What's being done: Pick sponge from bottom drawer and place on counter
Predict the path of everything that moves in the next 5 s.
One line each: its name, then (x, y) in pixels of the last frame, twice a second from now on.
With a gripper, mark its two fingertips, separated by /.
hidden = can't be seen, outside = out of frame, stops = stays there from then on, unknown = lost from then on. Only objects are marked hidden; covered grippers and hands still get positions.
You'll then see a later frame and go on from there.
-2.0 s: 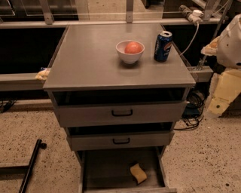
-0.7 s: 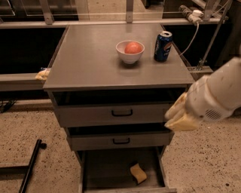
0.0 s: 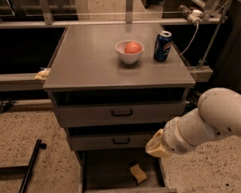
robot gripper: (146, 147)/(146, 152) (145, 150)/(146, 155) (145, 155)/(145, 159) (145, 156)/(145, 160) (144, 157)/(144, 160) (143, 160)/(143, 163) (140, 164)/(141, 167) (138, 167)/(139, 170) (138, 168)/(139, 171) (138, 167)/(138, 173) (138, 162)/(137, 179)

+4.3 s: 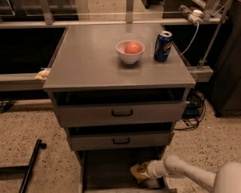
yellow sponge: (138, 173) (138, 173) (138, 173) (138, 173) (138, 173) (138, 173) (138, 173) (138, 174) (137, 172) (141, 170) (144, 167)
robot gripper: (137, 168)/(138, 172) (138, 163)/(137, 177) (139, 158)/(137, 183) (139, 155)/(136, 186) (137, 155)/(135, 185) (138, 157)/(136, 187) (137, 160)/(136, 187) (137, 164)/(136, 187) (136, 165)/(134, 181) (139, 165)/(139, 177) (143, 165)/(143, 172)

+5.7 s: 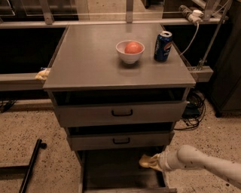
yellow sponge: (148, 162) (149, 157) (149, 156) (147, 151) (146, 147) (144, 144) (143, 142) (146, 114) (146, 100) (145, 92) (142, 83)
robot gripper: (147, 161)/(148, 165) (149, 156)/(150, 160) (149, 155)/(150, 159) (148, 151)/(148, 156) (146, 147)/(146, 152) (144, 143)/(145, 150) (143, 142)/(144, 148) (147, 113)/(148, 120) (148, 98)/(149, 106) (147, 89)/(148, 97) (143, 80)/(145, 88)

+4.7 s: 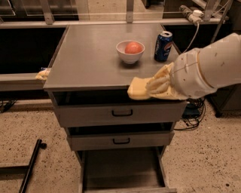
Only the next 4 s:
yellow sponge: (144, 89) (140, 79) (136, 70) (134, 63) (133, 63) (133, 63) (133, 64) (132, 66) (132, 72)
robot gripper: (146, 87)/(148, 95) (142, 77)/(144, 84) (138, 67)/(139, 73) (135, 61)/(136, 66) (135, 61)/(136, 67) (134, 61)/(135, 67) (133, 61)/(135, 67) (135, 55)/(136, 72) (142, 38)/(141, 87)

